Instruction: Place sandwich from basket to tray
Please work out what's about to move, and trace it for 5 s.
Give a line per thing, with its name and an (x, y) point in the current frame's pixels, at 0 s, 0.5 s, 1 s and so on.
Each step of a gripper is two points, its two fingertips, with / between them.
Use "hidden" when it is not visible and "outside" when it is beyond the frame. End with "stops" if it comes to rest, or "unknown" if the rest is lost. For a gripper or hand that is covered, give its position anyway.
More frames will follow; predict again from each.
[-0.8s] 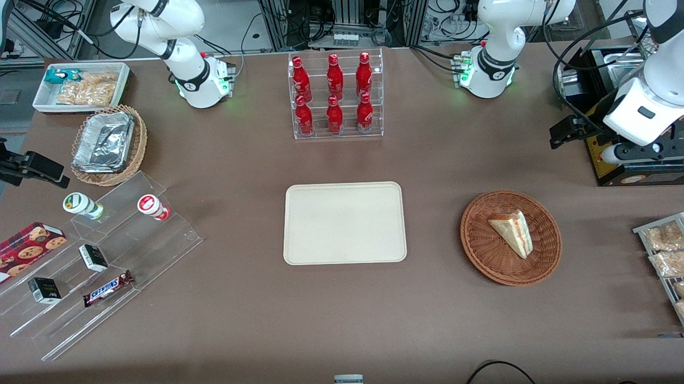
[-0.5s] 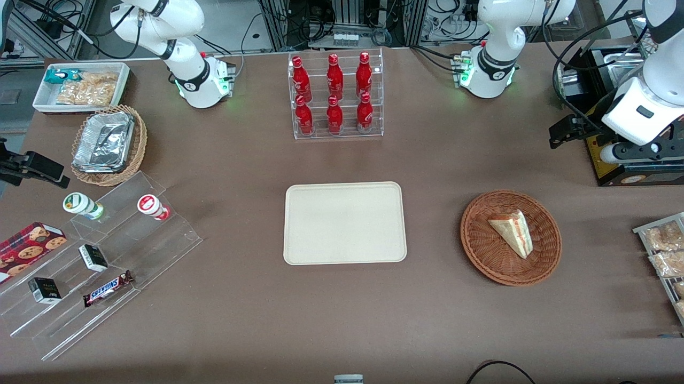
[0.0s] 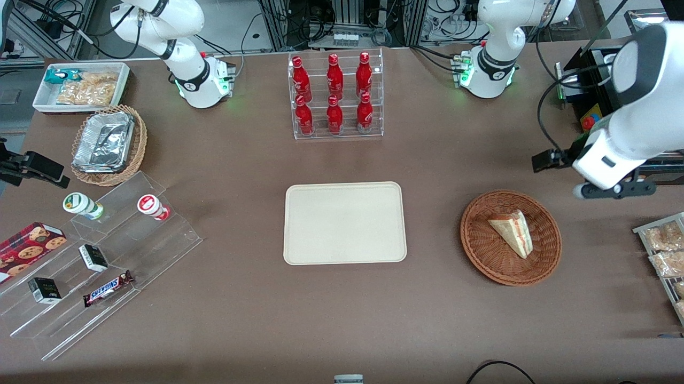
triangular sandwich: (514, 233) (514, 233) (514, 233) (514, 233) (514, 233) (516, 233) (492, 233) (437, 233) (382, 229) (350, 223) (348, 222)
gripper: (536, 169)/(575, 166) (516, 199)/(549, 196) (507, 215)/(536, 207) (506, 228)/(527, 212) (505, 233)/(521, 215) (511, 229)/(517, 223) (493, 223)/(497, 220) (435, 225)/(440, 225) (375, 215)/(380, 214) (349, 210)/(354, 209) (347, 211)/(352, 210)

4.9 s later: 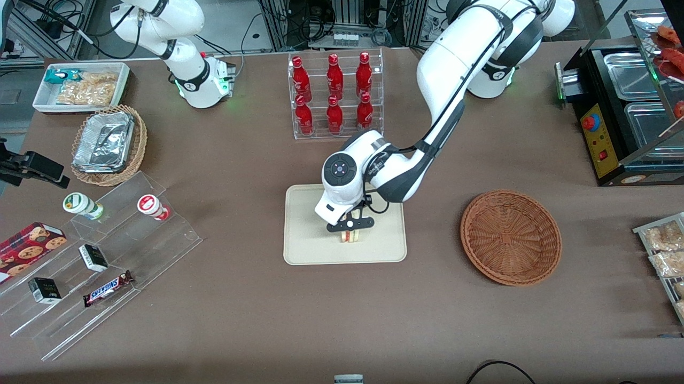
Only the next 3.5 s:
gripper: (348, 210)/(352, 210) (343, 214)/(354, 211) (337, 212)/(366, 205) (387, 225)/(418, 210) (439, 223)/(471, 210) (480, 201)/(516, 191) (541, 161)/(582, 158) (565, 147)/(608, 147)

